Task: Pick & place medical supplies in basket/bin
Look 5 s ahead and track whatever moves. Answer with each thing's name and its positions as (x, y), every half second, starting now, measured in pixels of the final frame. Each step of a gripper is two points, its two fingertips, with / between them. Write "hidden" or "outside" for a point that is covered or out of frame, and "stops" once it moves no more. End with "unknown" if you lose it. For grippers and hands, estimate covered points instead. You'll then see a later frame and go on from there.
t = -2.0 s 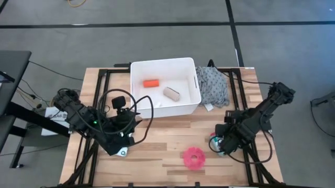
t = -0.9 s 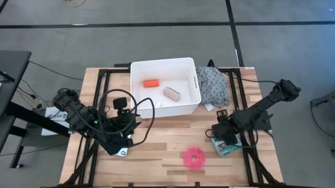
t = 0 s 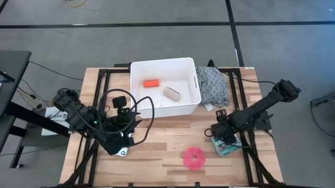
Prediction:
teal first aid kit: (226, 143) (226, 143) (226, 142) (226, 144) (227, 145) (227, 146) (227, 146) (226, 146) (225, 148) (213, 151) (184, 153)
round pink pill organizer: (194, 158) (194, 158) (194, 158) (194, 158) (194, 158) (194, 158) (194, 158) (194, 158) (194, 158) (190, 159) (171, 163)
robot's right gripper: (222, 132)/(219, 124) (221, 131)/(219, 123) (221, 131)/(219, 123) (221, 133)/(219, 125) (221, 133)/(219, 125) (222, 135)/(220, 127) (222, 134)/(219, 126) (224, 135)/(221, 127) (222, 136)/(220, 129) (212, 139)/(212, 138) (182, 141)/(182, 141)

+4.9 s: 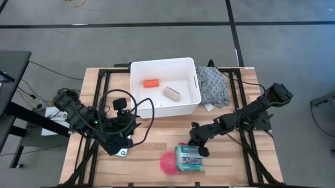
teal first aid kit: (189, 158) (165, 134) (165, 83) (166, 85) (167, 96) (168, 99) stops
beige bandage roll: (171, 94) (171, 94) (171, 94) (174, 94) (178, 91) (180, 87) stops
robot's left gripper: (140, 117)/(141, 122) (140, 117)/(141, 123) (140, 117)/(141, 122) (140, 116)/(141, 121) (140, 116)/(141, 121) (140, 116)/(141, 122) (139, 122)/(140, 127) (138, 140)/(140, 144) (139, 147)/(141, 151) stops
robot's right gripper: (188, 145)/(188, 145) (167, 122)/(167, 122) (175, 68)/(175, 68) (175, 80)/(175, 80) (170, 89)/(171, 87) (171, 90)/(172, 83) (179, 92)/(180, 83) (180, 109)/(181, 99) (174, 140)/(174, 130) (171, 162)/(170, 152) (170, 162)/(169, 153)

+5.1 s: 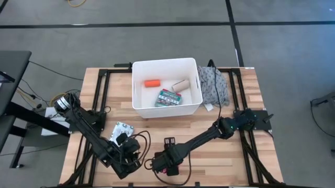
round pink pill organizer: (171, 163) (172, 164) (173, 165) (174, 165) (174, 165) (175, 164) (175, 163) (175, 162) (178, 153) (178, 124) (179, 84)
robot's right gripper: (169, 161)/(168, 152) (167, 157)/(166, 148) (172, 160)/(170, 151) (173, 162)/(170, 153) (171, 162)/(169, 153) (173, 162)/(171, 153) (173, 161)/(171, 152) (174, 158)/(172, 151) (176, 148)/(175, 140) (176, 124)/(176, 116) (179, 81)/(183, 75)

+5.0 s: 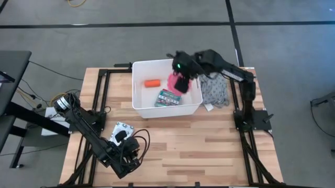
round pink pill organizer: (179, 84) (174, 83) (175, 89) stops
robot's left gripper: (137, 145)/(139, 149) (136, 144)/(138, 148) (135, 144)/(136, 148) (132, 148)/(133, 153) (132, 148)/(133, 153) (132, 148)/(133, 153) (132, 149)/(133, 153) (131, 153)/(131, 157) (130, 159)/(129, 164) (160, 160)/(161, 164) (162, 152)/(164, 156)
robot's right gripper: (179, 81)/(183, 75) (175, 81)/(178, 76) (177, 88)/(180, 81) (177, 91)/(180, 84) (176, 93)/(179, 86) (177, 91)/(179, 84) (178, 87)/(181, 79) (200, 117)/(198, 106) (203, 139)/(201, 127) (198, 142)/(195, 129) (200, 145)/(197, 133)

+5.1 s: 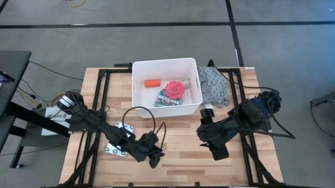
robot's left gripper: (163, 152)/(165, 155) (167, 142)/(169, 145) (168, 136)/(170, 138) (130, 165)/(133, 167) (120, 161)/(123, 163) (117, 159)/(118, 160) (118, 155)/(119, 157) (117, 147)/(118, 154) (115, 145)/(115, 152) (119, 145)/(119, 150) (120, 147)/(120, 148)
robot's right gripper: (201, 145)/(197, 133) (202, 146)/(198, 133) (202, 145)/(198, 133) (203, 145)/(199, 132) (201, 142)/(197, 130) (199, 138)/(195, 126) stops

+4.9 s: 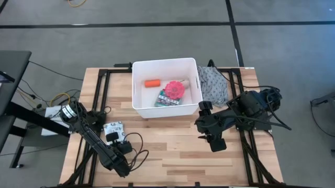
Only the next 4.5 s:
white printed packet: (116, 138) (130, 139) (144, 138) (154, 116) (155, 101) (153, 101) (151, 100) stops
robot's left gripper: (119, 147)/(120, 148) (129, 141)/(130, 141) (140, 137)/(140, 137) (150, 114)/(150, 114) (153, 85)/(153, 85) (150, 75)/(150, 75) (158, 77)/(159, 80) (138, 70)/(140, 74) (115, 79)/(117, 83) (128, 102)/(129, 105)
robot's right gripper: (199, 137)/(195, 125) (199, 137)/(195, 125) (203, 133)/(200, 121) (211, 126)/(207, 114) (215, 120)/(211, 108) (222, 114)/(218, 102) (220, 112)/(216, 100) (223, 102)/(221, 90) (223, 108)/(222, 98) (228, 115)/(224, 106)

